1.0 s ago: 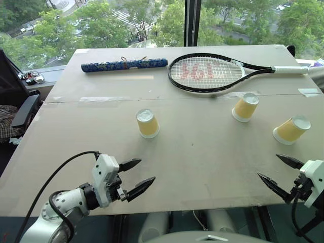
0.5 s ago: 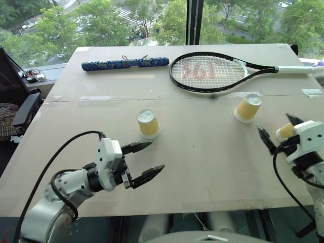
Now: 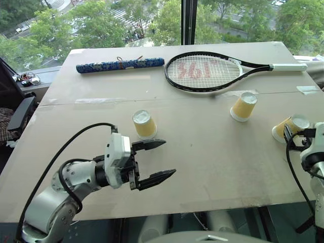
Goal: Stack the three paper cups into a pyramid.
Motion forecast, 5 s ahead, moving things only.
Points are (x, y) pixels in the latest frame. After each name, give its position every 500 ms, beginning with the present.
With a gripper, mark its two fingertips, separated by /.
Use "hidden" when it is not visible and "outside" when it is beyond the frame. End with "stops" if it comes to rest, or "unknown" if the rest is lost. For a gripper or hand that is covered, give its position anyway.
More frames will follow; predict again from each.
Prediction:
yellow paper cup: (290, 129) (295, 130) (218, 128) (191, 127) stops
yellow paper cup: (244, 107) (246, 107) (240, 105) (247, 106) (247, 106) (247, 106) (240, 108) (224, 118) (212, 131) stops
left gripper: (167, 142)/(176, 170) (167, 144)/(177, 171) (142, 148)/(154, 170) (138, 152)/(151, 173) (141, 148)/(154, 170) (146, 143)/(158, 165) (146, 143)/(159, 165) (143, 143)/(156, 165) (140, 145)/(153, 166) (137, 133)/(151, 149) (134, 120)/(149, 132)
right gripper: (285, 125)/(310, 119) (290, 122)/(305, 120) (210, 128)/(223, 113) (186, 129)/(196, 110) (208, 116)/(222, 97) (238, 98)/(256, 86) (232, 105)/(246, 94) (217, 117)/(229, 103) (204, 131)/(213, 116) (214, 146)/(222, 122) (224, 160)/(231, 128)

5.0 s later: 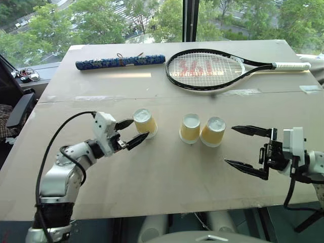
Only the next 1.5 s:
yellow paper cup: (145, 124) (149, 124) (196, 90) (208, 108)
left gripper: (134, 120)/(149, 132) (144, 120)/(155, 125) (195, 87)/(204, 95) (209, 102)/(216, 115)
right gripper: (224, 160)/(231, 128) (223, 168)/(232, 134) (250, 165)/(265, 140) (260, 168)/(279, 145)

